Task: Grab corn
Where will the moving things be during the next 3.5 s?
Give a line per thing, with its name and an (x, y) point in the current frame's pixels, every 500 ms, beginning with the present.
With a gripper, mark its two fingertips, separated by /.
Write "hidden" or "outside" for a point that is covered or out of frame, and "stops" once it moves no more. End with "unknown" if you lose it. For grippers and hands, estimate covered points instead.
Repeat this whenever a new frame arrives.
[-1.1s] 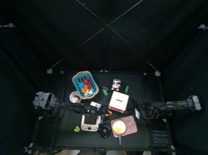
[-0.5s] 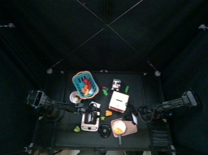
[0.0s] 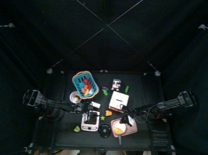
robot's left gripper: (99, 110)/(98, 117) (98, 110)/(98, 117) (97, 110)/(96, 117) (94, 111)/(93, 118) (93, 110)/(92, 117) (93, 110)/(92, 117) stops
robot's right gripper: (120, 122)/(120, 122) (121, 122)/(121, 121) (123, 121)/(123, 121) (119, 131)/(120, 125) (117, 134)/(118, 126) (117, 134)/(119, 127) (118, 133)/(119, 126) (118, 132)/(119, 126)

